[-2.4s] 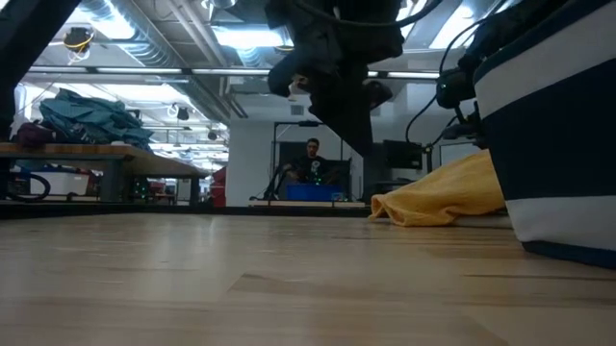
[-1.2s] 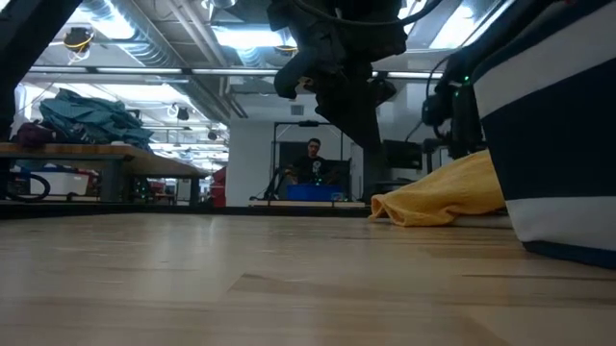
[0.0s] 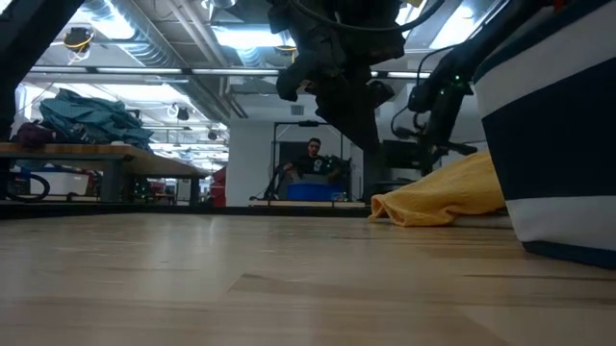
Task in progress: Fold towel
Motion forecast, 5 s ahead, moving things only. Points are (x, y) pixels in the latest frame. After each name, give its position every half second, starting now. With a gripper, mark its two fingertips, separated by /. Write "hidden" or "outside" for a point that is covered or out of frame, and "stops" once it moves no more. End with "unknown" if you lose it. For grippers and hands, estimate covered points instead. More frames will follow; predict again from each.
navy and white striped basket: (582, 139) (573, 139) (563, 139) (530, 145) (498, 150) (472, 154) (472, 154) (472, 154) (472, 154) (472, 154) (486, 152)
robot's left gripper: (374, 151)/(374, 151) (374, 151)/(374, 151) (366, 157)/(366, 157) (357, 161)/(357, 161) (356, 161)/(356, 161) (358, 117)/(358, 117) (346, 107)/(346, 107) (326, 110)/(326, 110) (337, 102)/(337, 102) (391, 102)/(390, 102) (382, 96)/(382, 96)
robot's right gripper: (420, 176)/(420, 176) (444, 215)/(444, 215) (418, 208)/(419, 208) (395, 207)/(396, 207) (357, 197)/(357, 198) (333, 153)/(333, 153) (357, 87)/(357, 87) (406, 36)/(406, 36) outside outside outside

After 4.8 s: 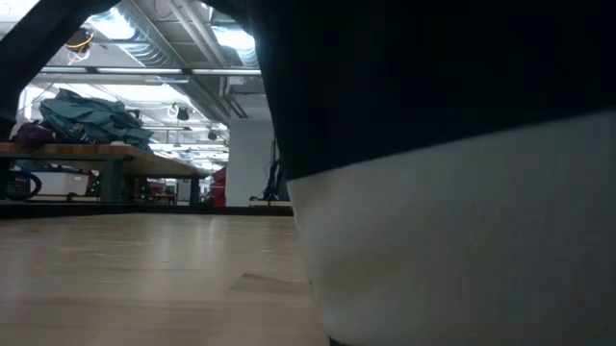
navy and white striped basket: (472, 154) (506, 148) (537, 144) (551, 142) (564, 140) (573, 139) stops
yellow towel: hidden hidden (462, 193) (462, 193) (462, 193) (449, 190) (398, 182) (349, 181) (326, 181) stops
grey folded towel: hidden hidden (457, 204) (457, 204) (457, 204) (452, 203) (419, 203) (371, 202) (348, 202) stops
white folded towel: hidden hidden (450, 219) (450, 219) (450, 219) (443, 219) (406, 220) (354, 220) (329, 220) stops
robot's left gripper: (386, 95)/(386, 95) (381, 96)/(381, 96) (376, 100)/(376, 100) (398, 77)/(397, 77) (415, 146)/(414, 146) (425, 209)/(425, 209) (350, 214)/(350, 214) (264, 188)/(264, 188) (287, 120)/(287, 120) (259, 53)/(259, 53) (199, 29)/(199, 29)
robot's right gripper: outside outside outside outside outside outside outside outside (518, 29)/(519, 30) (448, 17)/(449, 17) outside

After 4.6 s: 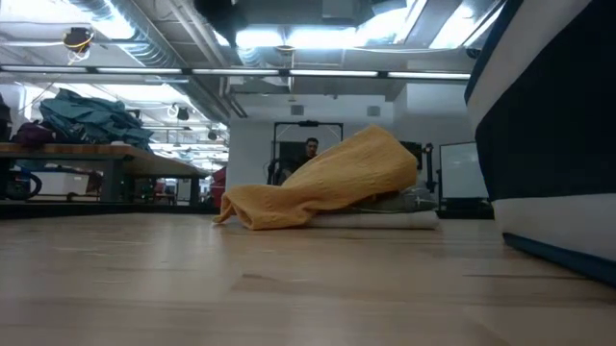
robot's left gripper: (240, 50)/(240, 50) (188, 39)/(188, 39) (179, 116)/(179, 115) (192, 136)/(198, 132) (227, 170)/(238, 162) (241, 207)/(254, 197) (259, 201)/(273, 190) (262, 200)/(276, 188) (262, 200)/(275, 188) (264, 199)/(277, 187) (263, 204)/(277, 193)
robot's right gripper: (451, 0)/(452, 1) outside (483, 2)/(484, 2) (462, 38)/(478, 47) (438, 77)/(463, 85) (421, 95)/(447, 105) (414, 130)/(440, 139) (424, 140)/(448, 151) (427, 172)/(450, 190) (413, 179)/(435, 193) (401, 189)/(424, 202)

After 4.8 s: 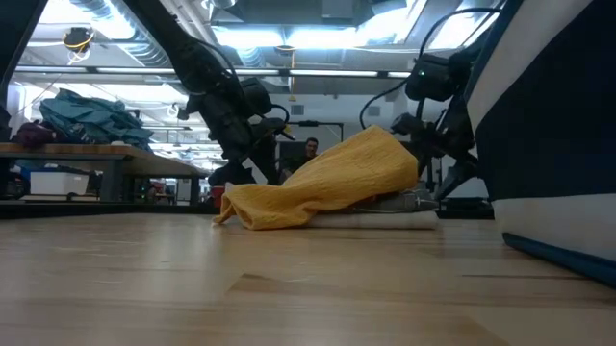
yellow towel: (326, 181) (320, 180) (313, 178) (307, 175) (294, 165) (281, 154) (285, 165) (285, 171) (293, 176) (301, 181) (302, 182)
grey folded towel: (348, 202) (342, 201) (335, 200) (328, 198) (316, 188) (304, 177) (307, 188) (307, 195) (308, 201) (310, 204) (311, 205)
white folded towel: (329, 220) (324, 219) (320, 219) (315, 217) (306, 206) (298, 195) (298, 205) (297, 212) (299, 215) (304, 218) (305, 218)
robot's left gripper: (264, 199)/(278, 187) (262, 221)/(277, 210) (267, 220)/(282, 208) (274, 213)/(281, 207) (277, 184)/(279, 181) (276, 160)/(277, 158) (273, 163)/(277, 158) (264, 178)/(274, 169) (271, 137)/(275, 128) (269, 137)/(271, 130) (268, 138)/(270, 131)
robot's right gripper: (412, 191)/(436, 204) (400, 193)/(424, 206) (371, 209)/(394, 226) (360, 202)/(368, 210) (341, 173)/(342, 176) (331, 158)/(333, 161) (336, 168)/(339, 173) (338, 166)/(348, 182) (346, 182)/(356, 195) (372, 184)/(382, 195) (368, 138)/(376, 150)

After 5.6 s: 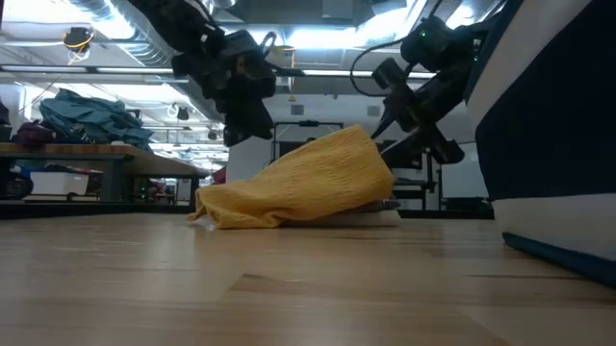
robot's left gripper: (270, 136)/(270, 128) (290, 127)/(289, 119) (303, 126)/(302, 121) (303, 126)/(302, 122) (303, 126)/(302, 122) (303, 126)/(302, 122) (302, 127)/(301, 122) (303, 147)/(302, 144) (301, 194)/(301, 194) stops
robot's right gripper: (369, 143)/(379, 156) (369, 146)/(381, 160) (365, 136)/(376, 151) (356, 126)/(366, 142) (365, 143)/(376, 157) (353, 155)/(364, 169) (343, 144)/(345, 146) (356, 159)/(358, 160) (352, 184)/(360, 191) (351, 143)/(358, 149) (332, 143)/(338, 150)

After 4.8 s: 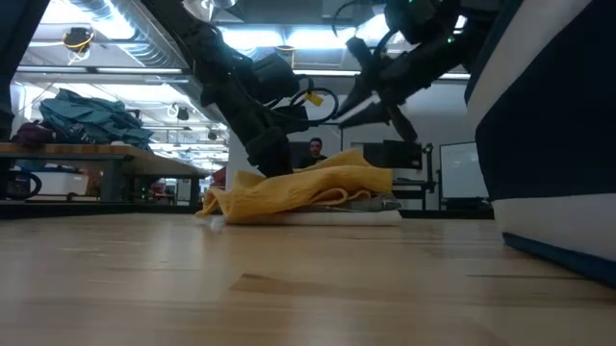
robot's left gripper: (299, 197)/(299, 197) (300, 196)/(301, 196) (300, 196)/(301, 196) (298, 122)/(300, 119) (244, 143)/(246, 142) (232, 158)/(234, 158) (225, 168)/(225, 170) (222, 195)/(233, 195) (236, 204)/(249, 199) (242, 215)/(255, 211) (251, 215)/(263, 208)
robot's right gripper: (333, 120)/(338, 127) (359, 181)/(367, 186) (377, 194)/(385, 197) (368, 144)/(374, 149) (371, 156)/(377, 163) (370, 155)/(389, 174) (370, 155)/(389, 174) (375, 160)/(395, 178) (386, 172)/(409, 186) (378, 196)/(402, 209) (376, 222)/(402, 235)

